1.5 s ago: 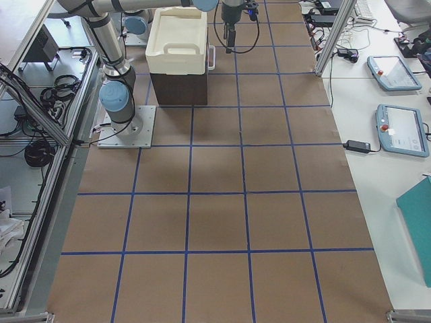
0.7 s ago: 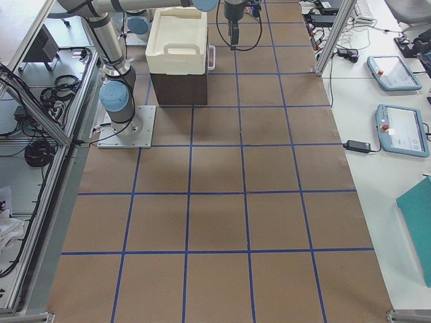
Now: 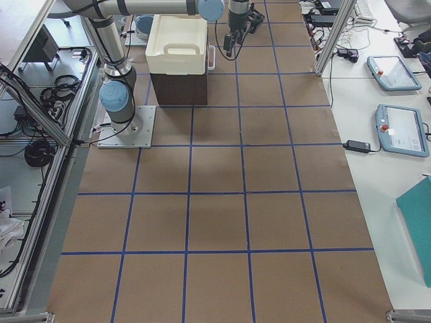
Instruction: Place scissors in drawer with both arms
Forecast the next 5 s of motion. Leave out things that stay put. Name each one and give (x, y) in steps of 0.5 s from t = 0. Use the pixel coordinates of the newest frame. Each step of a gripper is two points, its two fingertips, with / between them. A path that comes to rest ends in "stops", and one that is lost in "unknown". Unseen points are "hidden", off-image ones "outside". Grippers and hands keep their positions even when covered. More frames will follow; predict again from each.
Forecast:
robot's left gripper: outside outside (264, 6)/(251, 7) (262, 10)/(250, 10) (259, 12)/(248, 13) (258, 13)/(247, 14) (257, 14)/(247, 15) (255, 15)/(249, 16) (255, 13)/(251, 14) stops
robot's right gripper: (239, 45)/(229, 56) (242, 52)/(226, 57) (239, 54)/(223, 56) (238, 56)/(221, 55) (235, 58)/(218, 55) (233, 59)/(217, 56) (231, 60)/(215, 57) (230, 61)/(214, 56) (227, 62)/(212, 57) stops

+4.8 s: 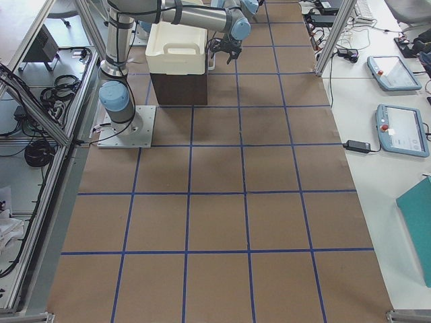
wooden drawer with white handle: (193, 60) (195, 60) (197, 60) (199, 60) (203, 60) (206, 60) (209, 60) (212, 60) (215, 60) (217, 61) (219, 61)
robot's left gripper: (257, 11)/(250, 12) (259, 12)/(248, 13) (258, 13)/(247, 14) (257, 13)/(248, 14) (255, 14)/(249, 15) (254, 14)/(250, 14) (255, 13)/(250, 13) (255, 6)/(251, 7) (255, 0)/(251, 1) outside outside
robot's right gripper: (226, 64)/(212, 58) (226, 64)/(211, 59) (229, 64)/(214, 59) (234, 63)/(219, 60) (237, 62)/(222, 61) (242, 61)/(226, 59) (244, 60)/(229, 59) (247, 60)/(231, 59) (250, 61)/(235, 60) (252, 61)/(236, 60) (254, 61)/(239, 60)

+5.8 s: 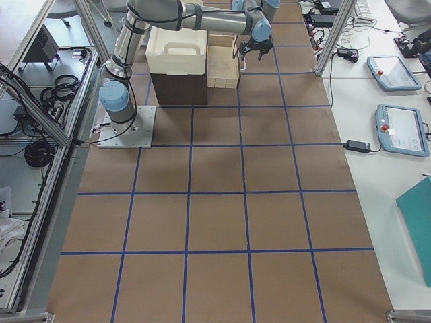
orange-handled scissors: hidden hidden hidden hidden hidden hidden hidden (234, 19) (232, 27) (230, 37) (228, 47)
robot's left gripper: outside outside outside outside outside outside outside (235, 14)/(229, 14) (234, 31)/(229, 31) (234, 41)/(228, 41) (230, 48)/(225, 48)
robot's right gripper: (258, 60)/(243, 60) (259, 61)/(244, 62) (259, 62)/(244, 63) (260, 62)/(245, 63) (262, 60)/(246, 60) (264, 44)/(249, 49) (260, 37)/(250, 46) (251, 31)/(247, 42) (248, 29)/(246, 41) (246, 26)/(246, 40) (240, 27)/(240, 40)

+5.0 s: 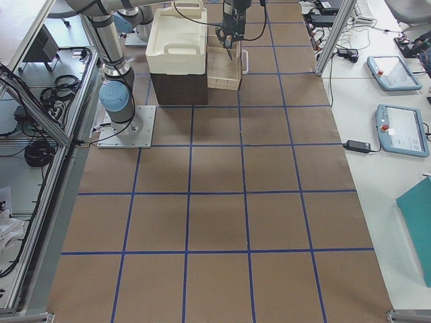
orange-handled scissors: (228, 47) (226, 50) (224, 52) (224, 54) stops
robot's left gripper: (231, 48)/(225, 48) (228, 50)/(222, 50) (227, 52)/(222, 52) (227, 54)/(221, 54) (227, 56)/(222, 56) (229, 56)/(219, 56) (233, 53)/(217, 54) (239, 38)/(223, 42) (238, 18)/(224, 24) outside/(228, 1) outside
robot's right gripper: (241, 26)/(240, 40) (236, 30)/(235, 43) (235, 32)/(234, 44) stops

